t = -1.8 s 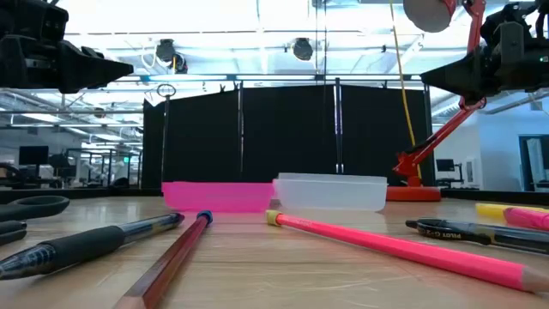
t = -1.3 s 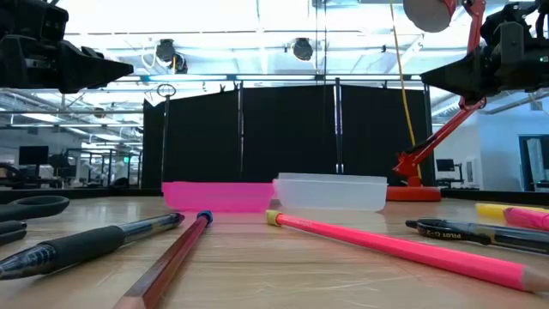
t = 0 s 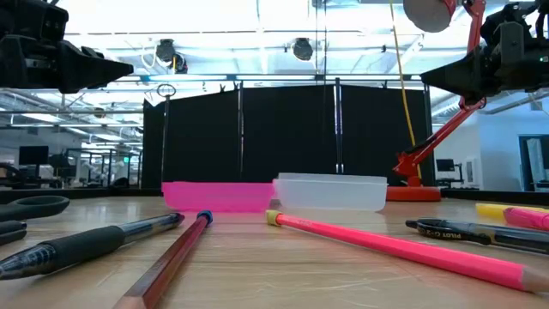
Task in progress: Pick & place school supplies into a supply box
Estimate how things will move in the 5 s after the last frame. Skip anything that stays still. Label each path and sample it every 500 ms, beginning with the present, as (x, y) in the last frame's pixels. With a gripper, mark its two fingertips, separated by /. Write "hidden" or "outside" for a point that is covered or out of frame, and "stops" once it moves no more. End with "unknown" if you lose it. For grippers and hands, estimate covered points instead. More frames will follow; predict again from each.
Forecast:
robot's left gripper: (131, 67)/(128, 67) (131, 67)/(128, 67) (131, 67)/(128, 67) (131, 67)/(128, 67) (131, 55)/(128, 55) (131, 61)/(128, 59) (131, 64)/(128, 62) (131, 55)/(129, 52) (134, 58)/(131, 56) (133, 50)/(131, 48) (132, 44)/(130, 42)
robot's right gripper: (421, 87)/(421, 87) (421, 87)/(421, 87) (421, 87)/(421, 87) (421, 84)/(421, 84) (421, 83)/(421, 83) (421, 85)/(421, 85) (421, 60)/(421, 60) (383, 9)/(383, 9) (468, 14)/(468, 14) (524, 108)/(540, 103) (529, 167)/outside

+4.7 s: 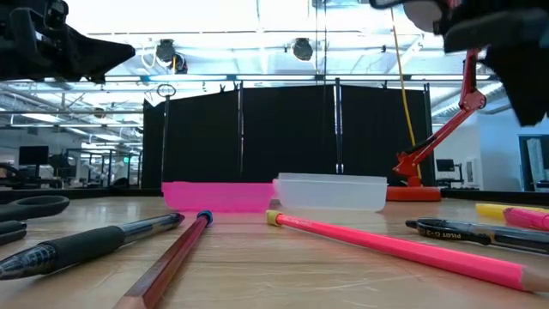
yellow highlighter: (525, 214) (525, 214) (530, 214) (504, 215) (492, 176) (355, 54) hidden hidden hidden hidden hidden
pink highlighter: (540, 221) (540, 221) (540, 221) (528, 221) stops
robot's left gripper: (133, 49)/(131, 48) (132, 43)/(130, 41) (132, 43)/(130, 41) (132, 45)/(130, 43) (134, 56)/(131, 54) (134, 58)/(131, 56) (134, 63)/(131, 61) (134, 64)/(131, 62) (134, 65)/(131, 63) (134, 64)/(131, 62) (133, 49)/(130, 48)
robot's right gripper: (523, 130)/outside (546, 195)/outside outside outside (547, 179)/outside (347, 50)/(348, 52) (303, 153)/(305, 155) (307, 197)/(311, 199) (301, 159)/(310, 167) (371, 59)/(375, 68) (394, 3)/(394, 3)

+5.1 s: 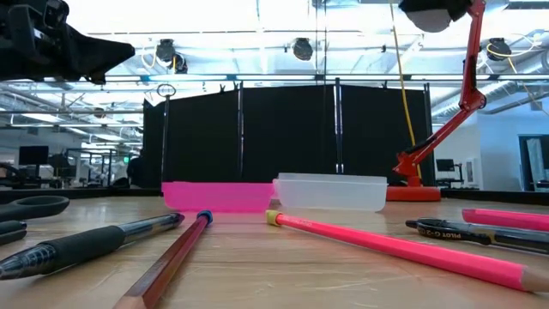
pink highlighter: (525, 221) (525, 221) (525, 221) (525, 221) (525, 221) (525, 221) (524, 221) (520, 221) (516, 221) (479, 90) (339, 84)
robot's left gripper: (133, 49)/(130, 48) (133, 53)/(131, 52) (134, 60)/(131, 59) (133, 55)/(131, 53) (133, 55)/(131, 53) (133, 55)/(131, 53) (134, 61)/(131, 59) stops
robot's right gripper: (397, 6)/(397, 6) (404, 72)/(404, 72) (394, 28)/(394, 28) (500, 95)/(500, 95) (497, 110)/(523, 109) (541, 199)/outside outside outside outside (450, 92)/(453, 93) (323, 86)/(325, 87)

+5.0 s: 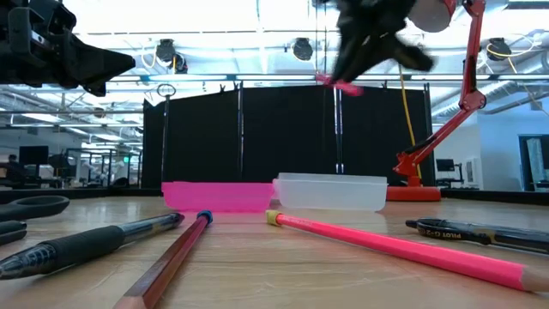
pink highlighter: (339, 84) (334, 152) hidden hidden hidden hidden hidden hidden hidden hidden hidden
robot's left gripper: (134, 61)/(131, 59) (134, 72)/(131, 70) (135, 73)/(133, 72) (135, 74)/(133, 73) (135, 76)/(132, 74) (135, 73)/(132, 72) (130, 78)/(127, 77) (139, 87)/(138, 85) (140, 95)/(139, 93) (142, 97)/(141, 95) (144, 82)/(145, 82)
robot's right gripper: (323, 86)/(325, 87) (325, 154)/(327, 155) (317, 195)/(319, 196) (308, 196)/(320, 202) (305, 126)/(316, 135) (329, 88)/(330, 89) (375, 44)/(375, 44) (387, 50)/(387, 50) (401, 48)/(401, 48) (414, 51)/(414, 51) (414, 68)/(414, 68)

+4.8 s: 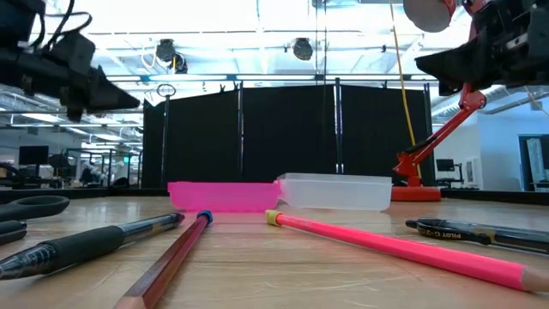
robot's left gripper: (139, 101)/(140, 100) (164, 58)/(164, 58) (119, 80)/(119, 80) (59, 98)/(60, 98) (25, 122)/(26, 122) (29, 144)/(42, 143) outside/(9, 188) (9, 179)/(60, 181) (6, 178)/(58, 180) (3, 215)/(46, 215) (18, 236)/(32, 238)
robot's right gripper: (414, 63)/(414, 63) (414, 67)/(414, 67) (419, 49)/(419, 49) (425, 21)/(425, 21) (424, 34)/(424, 34) (429, 24)/(429, 24) stops

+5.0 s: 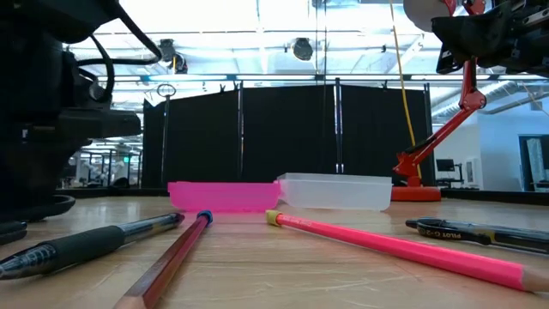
black scissors: (24, 210) (35, 192) (115, 105) (264, 63) (313, 104) (314, 128) (316, 151) (317, 165) hidden hidden hidden
robot's left gripper: (18, 236)/(32, 238) (34, 209)/(45, 211) (123, 109)/(133, 105) (294, 55)/(299, 48) (341, 113)/(346, 108) (317, 141)/(323, 139) (313, 154)/(320, 152) (312, 174)/(319, 172) (306, 180)/(320, 176) (299, 134)/(316, 127) (193, 42)/(193, 42)

